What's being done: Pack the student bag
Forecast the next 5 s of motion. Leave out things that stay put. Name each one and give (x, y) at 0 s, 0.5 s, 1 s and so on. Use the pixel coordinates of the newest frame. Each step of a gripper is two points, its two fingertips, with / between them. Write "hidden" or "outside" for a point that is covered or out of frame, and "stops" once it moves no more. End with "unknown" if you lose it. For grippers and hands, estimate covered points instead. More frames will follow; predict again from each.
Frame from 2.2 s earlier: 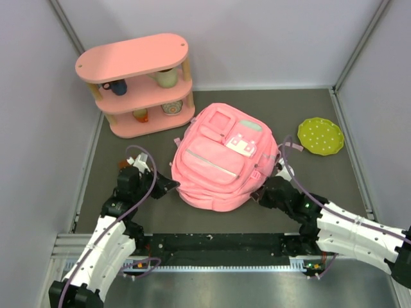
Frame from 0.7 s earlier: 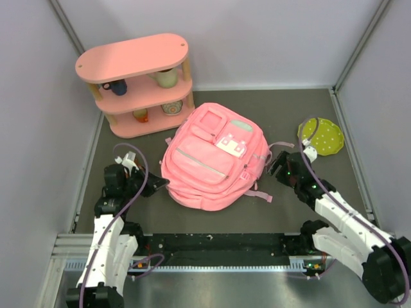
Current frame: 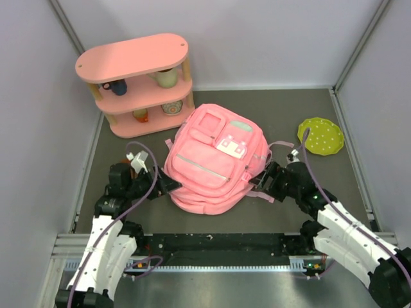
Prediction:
robot's left gripper: (170, 189)/(181, 184) (162, 178)/(177, 172) (161, 185)/(177, 178) (161, 186)/(176, 180) (159, 189)/(174, 182) (162, 183)/(177, 176) (168, 185)/(183, 180) (181, 197)/(197, 194) (183, 200)/(199, 196) stops
robot's right gripper: (250, 181)/(263, 190) (239, 186)/(252, 195) (243, 190)/(243, 190) (259, 178)/(261, 179) (256, 184)/(268, 190) (258, 184)/(271, 187) (261, 172)/(278, 159) (258, 182)/(265, 163) (245, 183)/(247, 165) (245, 182)/(247, 166) (244, 181)/(246, 168)

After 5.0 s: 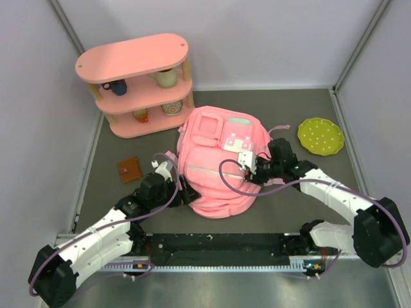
robot's left gripper: (185, 198)/(200, 195) (185, 198)/(200, 194) (185, 198)/(200, 194) (184, 198)/(199, 194) (180, 197)/(194, 194) (187, 199)/(189, 198) (189, 197)/(189, 197) (189, 196)/(189, 196) (187, 197)/(187, 197) stops
robot's right gripper: (244, 180)/(245, 169) (243, 182)/(243, 175) (242, 190)/(242, 185) (240, 189)/(240, 185) (238, 187)/(238, 187) (233, 197)/(233, 197) (215, 198)/(215, 198) (189, 188)/(189, 188) (178, 181)/(178, 181) (175, 178)/(175, 178) (174, 174)/(174, 174)

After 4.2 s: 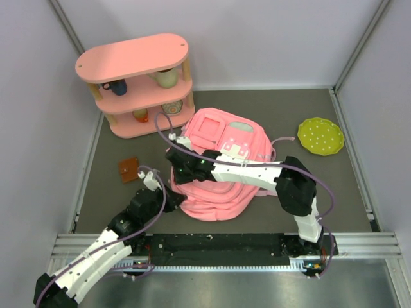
pink backpack: (221, 164) (221, 164) (220, 164) (220, 164) (220, 164) (222, 165) (228, 166) (232, 165) stops
robot's left gripper: (186, 197)/(186, 197) (186, 196)/(186, 196) (185, 195)/(185, 195) (185, 194)/(185, 194) (184, 191)/(184, 191) (190, 198)/(190, 198) (197, 196)/(197, 196) (183, 185)/(198, 183) (147, 175)/(168, 168) (119, 175)/(134, 160) (117, 172)/(130, 157)
robot's right gripper: (176, 179)/(176, 179) (175, 176)/(175, 176) (174, 174)/(174, 174) (174, 170)/(174, 170) (172, 167)/(172, 167) (192, 129)/(205, 130) (227, 161)/(240, 160) (238, 171)/(251, 171) (219, 179)/(230, 178) (214, 188)/(225, 185) (224, 187)/(235, 184)

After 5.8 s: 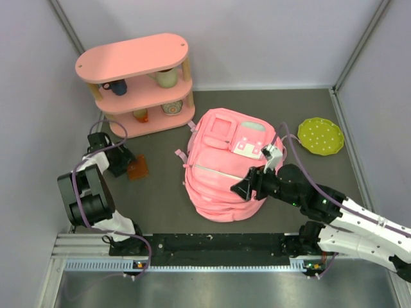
brown leather wallet: (137, 167) (147, 163) (152, 161) (164, 157) (199, 180) (213, 192) stops
robot's left gripper: (127, 170)/(138, 160) (143, 170)/(146, 168) (145, 169)/(145, 169) (148, 161)/(148, 161) (192, 187)/(192, 187) (202, 191)/(206, 191) (204, 192)/(210, 191) (204, 193)/(209, 193) (203, 194)/(208, 193) (203, 193)/(208, 193) (200, 186)/(209, 186)
robot's right gripper: (231, 187)/(242, 184) (218, 189)/(229, 185) (217, 189)/(228, 186) (219, 186)/(231, 183) (241, 172)/(255, 175) (225, 186)/(240, 187) (215, 195)/(224, 195) (216, 196)/(226, 197) (212, 193)/(220, 196) (216, 196)/(217, 197) (216, 195)/(218, 196)

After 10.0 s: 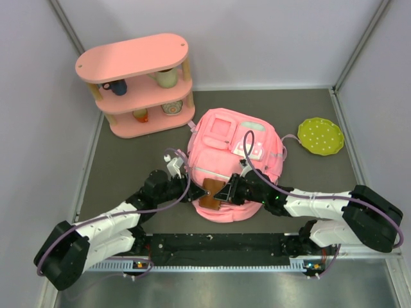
brown leather wallet: (212, 194) (215, 194) (217, 195) (232, 192) (250, 188) (262, 188) (270, 189) (269, 189) (267, 191) stops
robot's left gripper: (203, 192)/(207, 192) (205, 192)/(207, 192) (208, 193)/(211, 193) (210, 193)/(214, 193) (204, 178)/(215, 180) (209, 184)/(221, 184) (199, 190)/(213, 187) (203, 186)/(214, 182) (206, 182)/(213, 180) (206, 181)/(218, 177) (201, 178)/(213, 174)
robot's right gripper: (214, 196)/(215, 197) (214, 198)/(216, 198) (214, 200)/(215, 200) (214, 200)/(215, 200) (233, 191)/(234, 191) (261, 192)/(262, 192) (264, 190)/(265, 191) (263, 191)/(264, 192) (261, 193)/(261, 194) stops

